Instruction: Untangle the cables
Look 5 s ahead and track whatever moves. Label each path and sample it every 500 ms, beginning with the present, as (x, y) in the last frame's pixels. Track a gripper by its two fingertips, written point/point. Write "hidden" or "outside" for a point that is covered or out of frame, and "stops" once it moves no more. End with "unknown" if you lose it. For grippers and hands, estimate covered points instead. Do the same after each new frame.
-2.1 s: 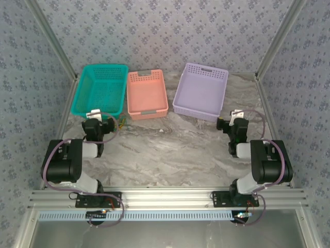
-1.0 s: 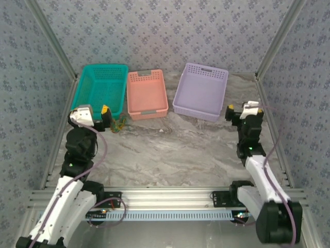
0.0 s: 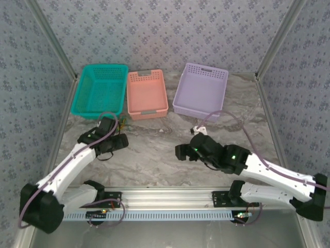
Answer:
red cable: (119, 125) hidden hidden hidden hidden hidden hidden hidden hidden hidden (163, 138)
red cable: (118, 126) hidden hidden hidden hidden hidden hidden hidden hidden hidden (162, 138)
green cable: (119, 124) hidden hidden hidden hidden hidden hidden hidden hidden hidden (164, 138)
yellow cable: (119, 126) hidden hidden hidden hidden hidden hidden hidden hidden hidden (163, 139)
yellow cable: (118, 125) hidden hidden hidden hidden hidden hidden hidden hidden hidden (162, 139)
robot's left gripper: (110, 146)/(123, 141) (111, 132)/(123, 129) (117, 129)/(123, 127) (100, 127)/(115, 121) (106, 129)/(121, 125) (111, 125)/(125, 120) (115, 121)/(124, 116) (122, 122)/(127, 118) (125, 123)/(125, 122) (130, 132)/(130, 132) (163, 141)/(163, 141)
robot's right gripper: (179, 148)/(197, 145) (177, 145)/(195, 142) (178, 142)/(197, 141) (179, 142)/(197, 141) (178, 142)/(197, 140) (179, 142)/(197, 141) (179, 142)/(197, 141) (183, 141)/(201, 141) (184, 141)/(202, 141) (185, 141)/(203, 141) (187, 141)/(202, 144)

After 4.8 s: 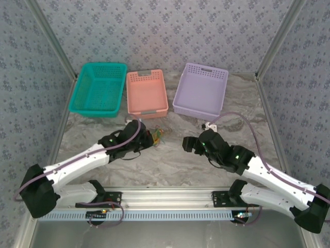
red cable: (157, 136) (173, 140) (172, 144) (170, 147) (171, 148) (169, 147) (164, 140) (165, 137) (169, 141) (174, 140) (179, 138)
red cable: (155, 136) (171, 141) (169, 146) (167, 150) (166, 151) (164, 149) (157, 139) (157, 135) (161, 137) (156, 132) (151, 128)
green cable: (157, 136) (174, 140) (171, 145) (169, 150) (168, 152) (167, 149) (162, 140) (162, 137) (165, 139) (162, 137) (159, 134)
yellow cable: (156, 138) (172, 142) (170, 147) (168, 152) (168, 153) (166, 150) (160, 142) (160, 139) (165, 141) (163, 137) (161, 133)
yellow cable: (155, 138) (171, 142) (169, 147) (167, 152) (167, 153) (165, 150) (158, 141) (159, 139) (163, 140) (159, 137) (156, 133)
robot's left gripper: (151, 139)/(151, 139) (167, 147)/(167, 147) (167, 157)/(167, 157) (150, 150)/(162, 148) (151, 156)/(164, 152) (162, 151)/(162, 151) (150, 137)/(150, 137) (155, 137)/(155, 137) (159, 135)/(159, 135) (148, 127)/(148, 127) (138, 128)/(138, 128)
robot's right gripper: (186, 140)/(203, 142) (181, 145)/(195, 148) (174, 151)/(185, 153) (176, 151)/(177, 151) (176, 151)/(176, 151) (178, 153)/(178, 153) (179, 144)/(179, 144) (179, 134)/(191, 136) (176, 138)/(176, 138) (185, 133)/(186, 134) (203, 139)/(203, 140)

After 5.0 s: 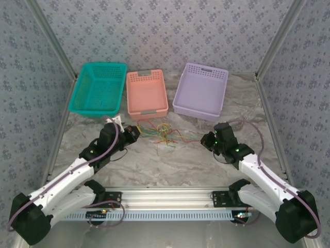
red cable: (179, 138) (180, 142) (181, 147) (180, 151) (175, 151) (181, 145) (203, 131) (213, 120) (206, 115) (196, 121) (195, 126)
red cable: (151, 128) (153, 133) (155, 138) (157, 141) (157, 140) (155, 139) (148, 140) (145, 141) (145, 141) hidden hidden
green cable: (159, 134) (161, 140) (163, 146) (164, 151) (163, 149) (162, 148) (157, 148) (153, 148) stops
yellow cable: (161, 133) (163, 139) (166, 145) (168, 150) (167, 148) (166, 147) (163, 145) stops
yellow cable: (156, 133) (158, 139) (161, 145) (163, 149) (162, 148) (161, 147) (156, 146) stops
robot's left gripper: (138, 129)/(138, 129) (134, 131)/(134, 131) (141, 138)/(141, 138) (149, 140)/(149, 140) (149, 141)/(149, 141) (147, 141)/(147, 141) (136, 146)/(136, 146) (139, 138)/(148, 137) (152, 125)/(163, 125) (181, 129)/(192, 138) (190, 135)/(190, 135)
robot's right gripper: (203, 139)/(203, 140) (208, 139)/(208, 140) (209, 143)/(209, 143) (198, 142)/(207, 146) (180, 140)/(186, 147) (186, 137)/(186, 137) (222, 114)/(223, 114) (217, 111)/(217, 111) (203, 108)/(203, 108) (190, 114)/(190, 114) (189, 117)/(189, 117)

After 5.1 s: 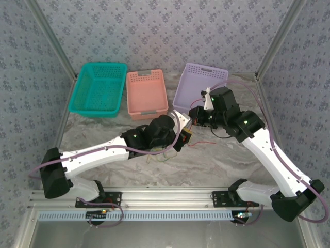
teal basket: (99, 89) (99, 89) (99, 89) (99, 89) (100, 90) (107, 92) (121, 96) (126, 97) stops
pink basket: (147, 95) (147, 95) (147, 95) (147, 95) (147, 95) (150, 95) (163, 96) (169, 97) stops
purple basket: (201, 92) (201, 92) (201, 92) (201, 92) (201, 92) (201, 92) (209, 90) (212, 89) stops
red cable: (195, 127) (148, 106) (113, 93) (103, 100) (102, 103) (110, 105) (123, 107) (128, 107) stops
robot's left gripper: (191, 134)/(191, 134) (155, 114)/(155, 114) (98, 94)/(98, 94) (97, 94)/(104, 88) (113, 99)/(118, 97) (122, 100)/(125, 99) (141, 102)/(144, 101) (131, 95)/(141, 94) (130, 141)/(138, 140) (133, 142)/(143, 142) (139, 138)/(144, 139)
robot's right gripper: (189, 116)/(189, 116) (192, 110)/(203, 112) (163, 126)/(176, 123) (159, 129)/(172, 126) (162, 132)/(174, 129) (164, 131)/(176, 128) (170, 131)/(182, 130) (178, 136)/(189, 136) (166, 149)/(176, 148) (159, 149)/(169, 149) (165, 148)/(168, 148)

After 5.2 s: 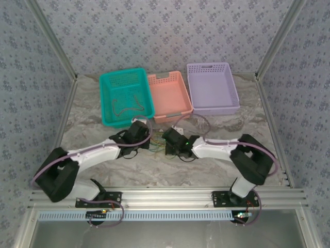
red cable: (152, 139) (157, 124) (157, 119) (163, 121) (169, 123) (176, 125) (160, 116) (145, 107) (129, 98) hidden (136, 107)
green cable: (158, 146) (192, 133) (202, 134) (203, 135) stops
yellow cable: (165, 145) (196, 134) (207, 137) (210, 140) (212, 142) (214, 144) stops
yellow cable: (159, 145) (193, 135) (203, 137) (205, 139) (206, 140) stops
robot's left gripper: (146, 138)/(146, 138) (141, 120)/(141, 120) (143, 119)/(143, 119) (146, 117)/(146, 117) (152, 124)/(152, 124) (172, 142)/(172, 142) (171, 140)/(171, 140) (129, 105)/(129, 105) (118, 100)/(122, 94) (134, 99)/(143, 93) (177, 137)/(184, 137)
robot's right gripper: (171, 147)/(172, 147) (208, 138)/(208, 138) (203, 138)/(212, 140) (175, 128)/(187, 132) (183, 117)/(183, 117) (185, 96)/(185, 96) (178, 88)/(188, 92) (200, 92)/(213, 97) (203, 118)/(217, 122) (208, 135)/(220, 140) (206, 136)/(207, 136)

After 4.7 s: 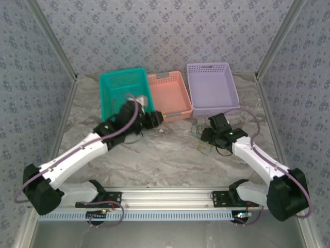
green cable: (205, 136) (205, 137) (206, 141) (203, 139) (200, 135) (178, 125) (156, 130) (146, 141) (155, 144) (170, 146) (174, 148)
yellow cable: (214, 144) (214, 144) (212, 146) (211, 143) (209, 138) (203, 128) (202, 129) (206, 131) (208, 127) (211, 118) (203, 117)
yellow cable: (207, 141) (207, 142) (206, 145) (205, 142) (204, 136) (185, 125) (167, 128) (160, 132) (170, 136) (177, 140) (179, 142)
robot's left gripper: (153, 118)/(161, 116) (190, 132)/(196, 132) (197, 134)/(202, 134) (197, 135)/(200, 135) (198, 135)/(198, 135) (157, 110)/(157, 110) (131, 121)/(131, 121) (123, 127)/(123, 127) (139, 124)/(139, 124) (153, 132)/(153, 132) (159, 126)/(169, 126)
robot's right gripper: (205, 136)/(215, 140) (208, 138)/(208, 138) (210, 141)/(210, 141) (209, 143)/(209, 143) (210, 143)/(210, 143) (216, 131)/(216, 131) (212, 132)/(213, 132) (219, 135)/(219, 135) (214, 133)/(215, 133) (225, 121)/(225, 121) (211, 120)/(212, 120)

